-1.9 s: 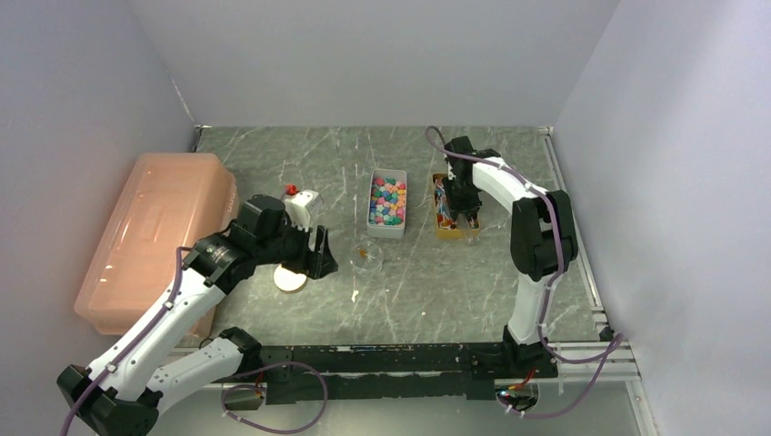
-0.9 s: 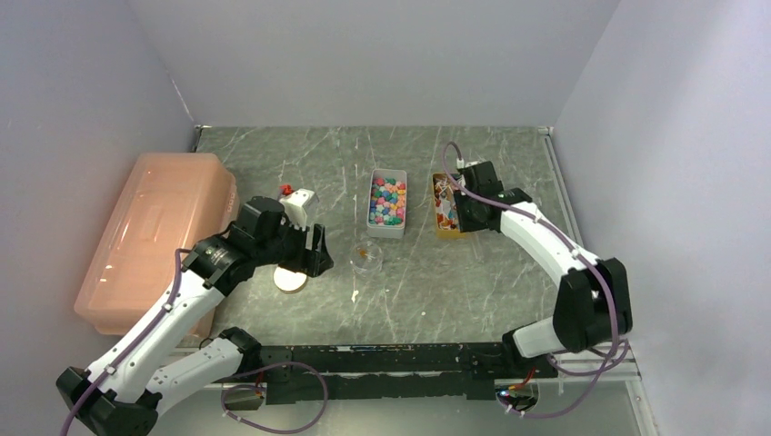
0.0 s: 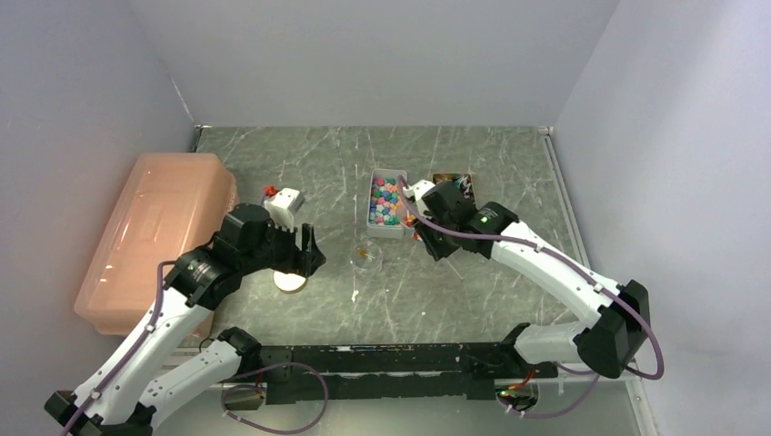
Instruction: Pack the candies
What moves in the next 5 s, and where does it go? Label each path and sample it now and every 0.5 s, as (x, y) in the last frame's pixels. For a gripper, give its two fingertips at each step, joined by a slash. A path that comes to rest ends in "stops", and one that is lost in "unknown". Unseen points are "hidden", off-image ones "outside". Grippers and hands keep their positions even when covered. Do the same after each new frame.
clear plastic scoop: (428, 238) (399, 255) (384, 262) (382, 264) (381, 265) (381, 266) (381, 267) (385, 267) (392, 265) (388, 273) (382, 273)
robot's left gripper: (299, 250)/(324, 258) (292, 250)/(317, 258) (290, 250)/(316, 258) (290, 251)/(316, 260) (290, 251)/(315, 261) (289, 252)/(314, 262) (288, 252)/(313, 262) (287, 252)/(313, 262) (289, 253)/(315, 262) (301, 246)/(326, 255) (322, 256)/(344, 263)
robot's right gripper: (430, 251)/(438, 244) (406, 268)/(413, 260) (397, 276)/(403, 268) (398, 280)/(405, 273) (397, 278)/(405, 271) (394, 282)/(402, 276) (394, 283)/(402, 277) (392, 285)/(400, 281) (398, 281)/(406, 276) (398, 292)/(402, 283) (392, 287)/(395, 275)

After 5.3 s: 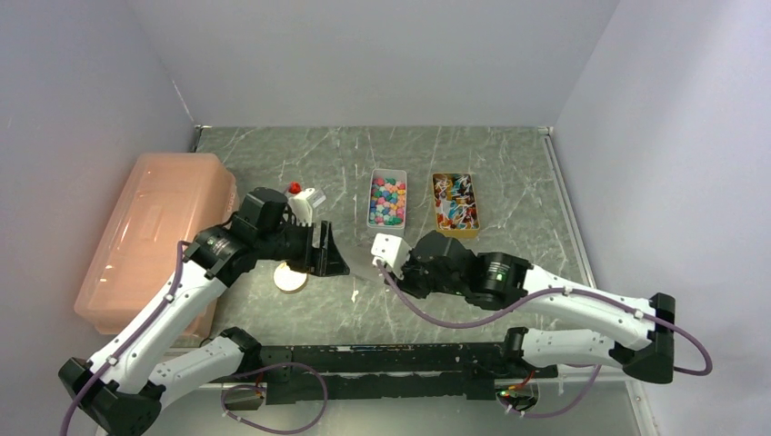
clear plastic scoop: (378, 270) (379, 261) (384, 255) (394, 257) (389, 267) (388, 268) (392, 265) (397, 248) (401, 232) (403, 220) (401, 213)
robot's left gripper: (328, 265)/(348, 270) (330, 266)/(349, 269) (323, 261)/(345, 264) (310, 227)/(336, 233) (328, 235)/(349, 242) (337, 247)/(356, 254) (342, 247)/(359, 254) (337, 245)/(356, 251) (296, 224)/(324, 231) (282, 246)/(311, 253) (287, 253)/(315, 260)
robot's right gripper: (392, 280)/(396, 269) (396, 276)/(400, 264) (401, 271)/(406, 259) (411, 274)/(417, 262) (409, 284)/(413, 271) (405, 281)/(408, 268) (410, 281)/(413, 268) (406, 279)/(410, 266) (407, 266)/(412, 254) (404, 220)/(412, 213) (404, 227)/(413, 222)

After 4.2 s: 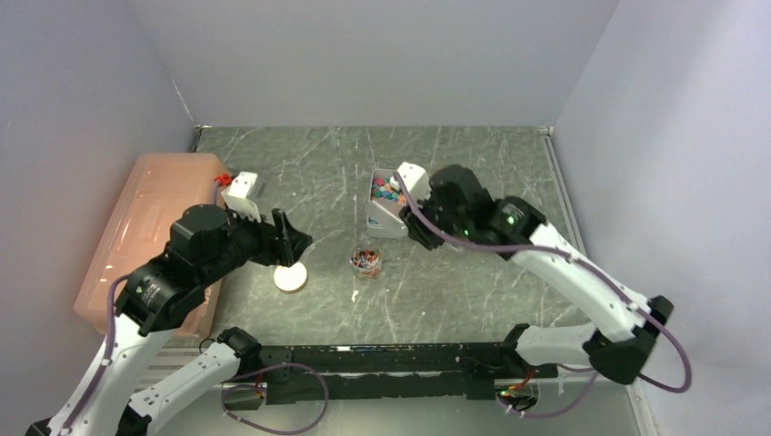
clear plastic scoop: (404, 224) (402, 217) (400, 210) (397, 207) (395, 206) (393, 206) (392, 207) (391, 205) (393, 201) (397, 203) (398, 205)
robot's left gripper: (282, 230)/(311, 237) (285, 249)/(313, 256) (287, 253)/(314, 262) stops
robot's right gripper: (410, 235)/(417, 226) (405, 223)/(413, 217) (400, 228)/(409, 224) (394, 229)/(403, 226) (390, 223)/(400, 221) (387, 220)/(397, 219) (385, 216)/(394, 216) (384, 211)/(393, 212) (388, 208)/(398, 208) stops

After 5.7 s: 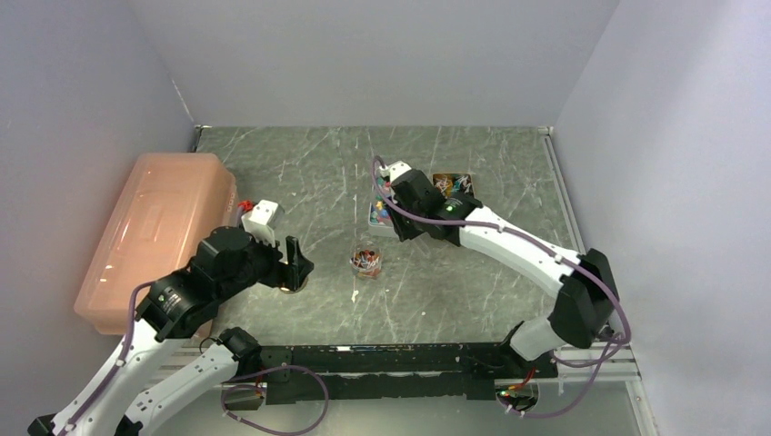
clear plastic scoop: (398, 220) (399, 242) (393, 265) (386, 263) (382, 263) (384, 263) (388, 256) (399, 244) (406, 214) (401, 210) (397, 210)
robot's right gripper: (397, 229)/(406, 224) (401, 254)/(408, 248) (401, 279)/(408, 272) (397, 275)/(404, 268) (399, 277)/(406, 269) (401, 277)/(409, 271) (402, 279)/(409, 273) (406, 262)/(414, 257) (401, 229)/(411, 226) (399, 228)/(408, 227) (391, 224)/(400, 223)

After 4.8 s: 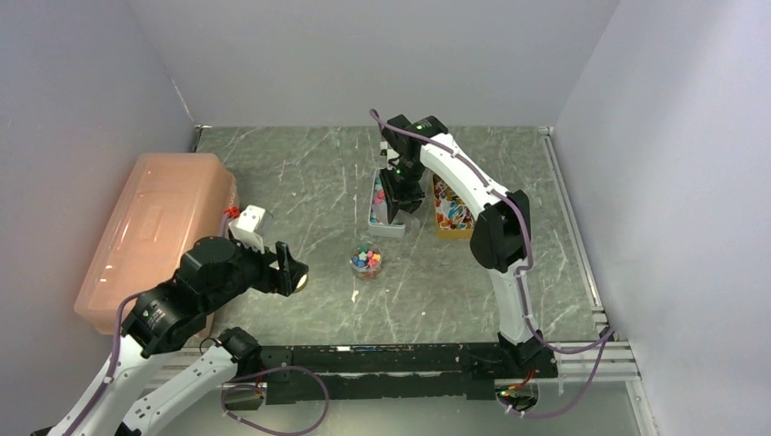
clear plastic scoop: (396, 210) (399, 211) (396, 208) (395, 207) (395, 207) (393, 205) (394, 201) (396, 201) (397, 208) (397, 217) (393, 239)
robot's right gripper: (391, 222)/(400, 221) (394, 226)/(403, 226) (390, 222)/(399, 222) (389, 222)/(398, 222) (389, 219)/(398, 219) (387, 210)/(396, 211) (390, 207)/(399, 207) (395, 212)/(404, 211) (398, 218)/(407, 216) (404, 226)/(413, 221) (402, 252)/(410, 246)

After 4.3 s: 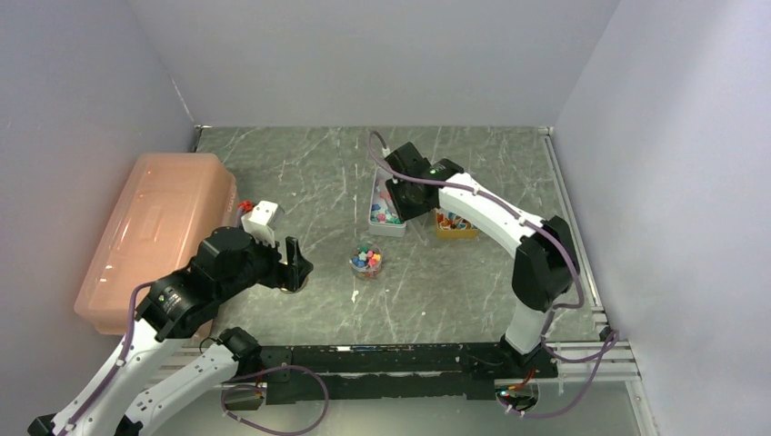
clear plastic scoop: (399, 210) (395, 231) (391, 253) (386, 265) (385, 265) (385, 264) (385, 263) (386, 261) (386, 262) (381, 268) (378, 269)
robot's left gripper: (282, 255)/(311, 265) (280, 255)/(311, 264) (280, 255)/(310, 264) (279, 254)/(309, 263) (277, 254)/(307, 264) (276, 254)/(306, 264) (276, 255)/(306, 264) (276, 255)/(306, 264) (278, 255)/(307, 265) (291, 250)/(320, 261) (314, 249)/(339, 259)
robot's right gripper: (401, 219)/(410, 215) (401, 241)/(410, 236) (400, 273)/(408, 267) (397, 283)/(404, 277) (394, 281)/(402, 276) (391, 278)/(400, 275) (391, 276)/(400, 274) (394, 274)/(402, 274) (400, 278)/(408, 275) (394, 293)/(399, 285) (388, 285)/(391, 273)

